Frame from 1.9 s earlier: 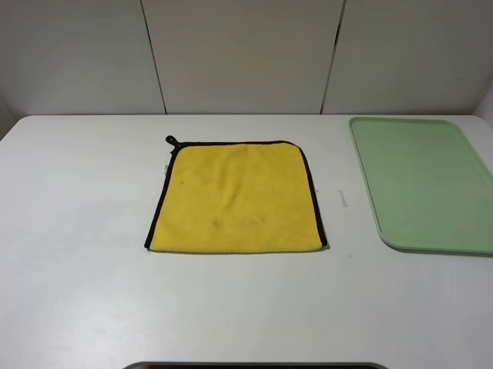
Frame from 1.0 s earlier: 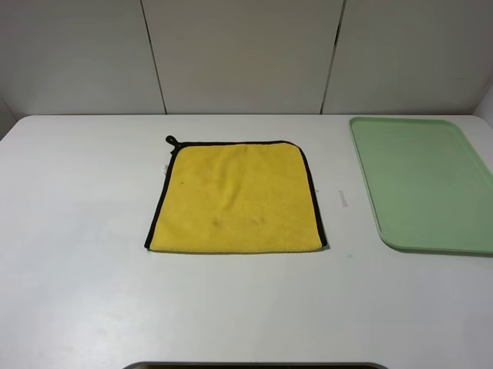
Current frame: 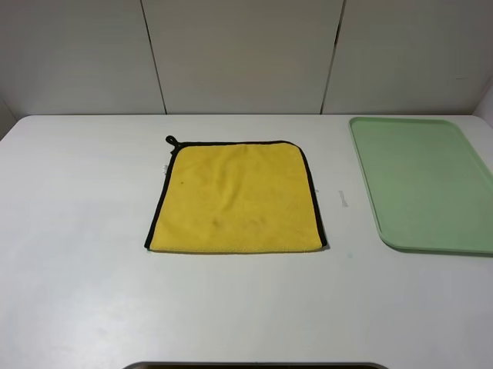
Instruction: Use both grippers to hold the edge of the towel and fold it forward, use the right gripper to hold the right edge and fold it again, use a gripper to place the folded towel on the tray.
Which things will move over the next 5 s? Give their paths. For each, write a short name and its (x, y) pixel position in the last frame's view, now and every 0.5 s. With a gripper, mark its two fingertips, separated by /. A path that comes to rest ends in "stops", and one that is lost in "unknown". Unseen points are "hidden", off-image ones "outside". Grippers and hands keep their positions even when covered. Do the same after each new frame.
left gripper: outside outside outside outside (59, 258)/(65, 168) (100, 273)/(114, 194) (119, 275)/(134, 201) (126, 278)/(141, 204) (131, 277)/(146, 205) (141, 278)/(155, 206) (157, 278)/(170, 210)
right gripper: outside outside outside (392, 150)/(435, 101) (331, 200)/(352, 140) (322, 225)/(324, 165) (319, 241)/(315, 184) (318, 255)/(314, 200) (321, 270)/(316, 215) stops

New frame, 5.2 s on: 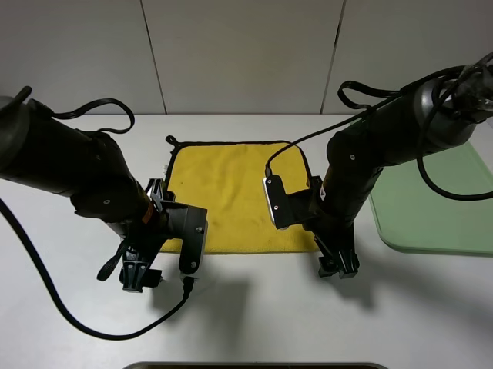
left gripper: (162, 278)/(175, 211) (166, 276)/(177, 209) (169, 273)/(177, 209) (173, 271)/(177, 209) (175, 269)/(178, 210) (190, 257)/(181, 205) (195, 253)/(181, 204) (196, 251)/(179, 206) (196, 251)/(179, 206) (187, 251)/(175, 209) (183, 250)/(176, 225)
right gripper: (320, 274)/(316, 218) (319, 275)/(314, 220) (318, 276)/(313, 220) (318, 276)/(313, 221) (318, 276)/(313, 221) (318, 276)/(312, 221) (316, 276)/(311, 221) (314, 277)/(309, 221) (312, 277)/(308, 222) (311, 278)/(308, 223) (305, 267)/(304, 235)

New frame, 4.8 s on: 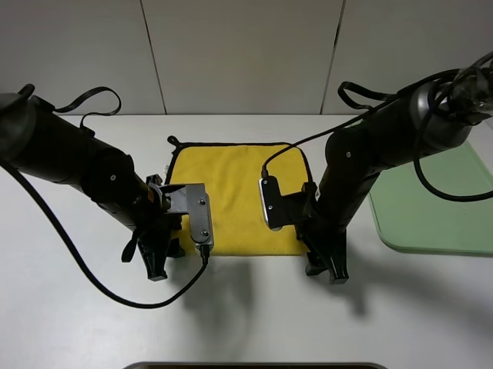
yellow towel with black trim: (237, 200) (240, 205) (240, 205) (237, 205) (220, 211) (211, 214) (209, 216) (210, 218) (213, 219) (212, 217) (212, 215)
left gripper: (184, 251)/(176, 218) (180, 248)/(178, 239) (180, 248)/(178, 241) (175, 249)/(174, 242) (146, 264)/(147, 257) (130, 263)/(131, 255) (114, 254)/(116, 246) (99, 247)/(101, 239) (92, 238)/(94, 230) (103, 216)/(105, 208) (114, 194)/(116, 187)
right gripper: (307, 273)/(305, 230) (301, 255)/(301, 246) (301, 254)/(300, 248) (300, 248)/(299, 241) (299, 238)/(298, 231) (290, 242)/(289, 235) (290, 240)/(289, 233) (296, 239)/(296, 232) (301, 239)/(301, 232) (302, 227)/(302, 220) (303, 215)/(303, 208)

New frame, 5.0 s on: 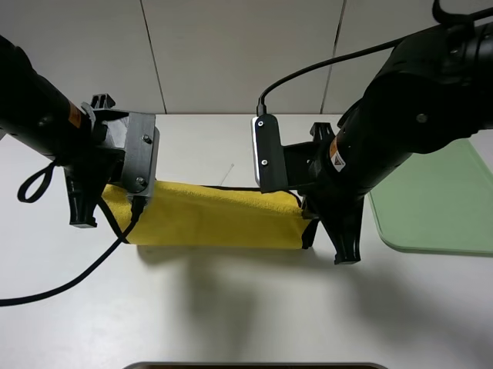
yellow towel with black trim: (212, 215) (216, 217) (223, 219) stops
left gripper: (114, 194)/(116, 187) (129, 196)/(130, 189) (148, 200)/(149, 194) (155, 200)/(155, 184) (161, 219)/(158, 173) (158, 219)/(153, 169) (137, 215)/(131, 157) (79, 211)/(51, 146) outside outside outside
right gripper: (303, 215)/(303, 208) (301, 206)/(301, 199) (302, 203)/(302, 197) (298, 203)/(298, 188) (297, 217)/(297, 172) (296, 217)/(296, 171) (295, 215)/(296, 170) (287, 208)/(299, 164) (268, 212)/(296, 172) (262, 211)/(298, 175) (260, 209)/(301, 177)

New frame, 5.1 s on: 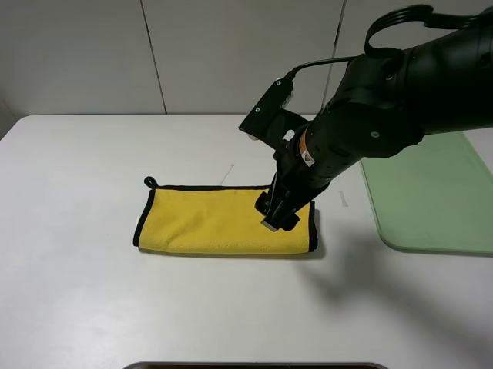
yellow towel with black trim: (226, 220) (226, 220) (226, 220) (226, 220) (226, 220) (226, 220) (226, 220) (230, 219) (245, 218) (268, 216) (279, 209)
right gripper: (260, 209)/(302, 177) (271, 221)/(313, 182) (272, 218)/(334, 187) (274, 204)/(343, 190) (275, 210)/(331, 200) (272, 218)/(322, 206) (272, 222)/(319, 211) (278, 220)/(301, 214) (294, 211)/(300, 210) (317, 199)/(323, 196) (320, 188)/(325, 185)

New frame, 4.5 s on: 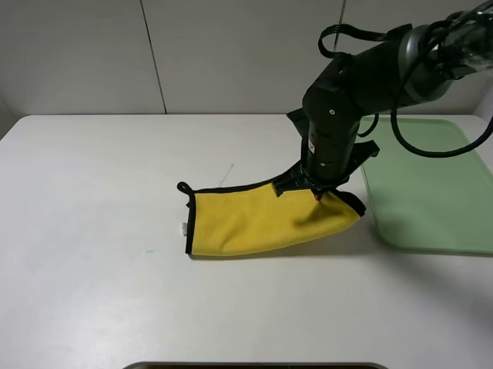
yellow towel with black trim: (268, 216) (279, 209) (290, 203) (296, 198) (285, 200) (270, 204) (265, 206) (262, 204) stops
right gripper: (317, 199)/(323, 197) (320, 188)/(325, 186) (322, 177)/(328, 174) (317, 172)/(323, 168) (296, 174)/(302, 171) (270, 178)/(276, 174) (255, 182)/(270, 176) (228, 180)/(273, 164) (230, 162)/(282, 142) (246, 163)/(292, 140) (260, 190)/(300, 167)

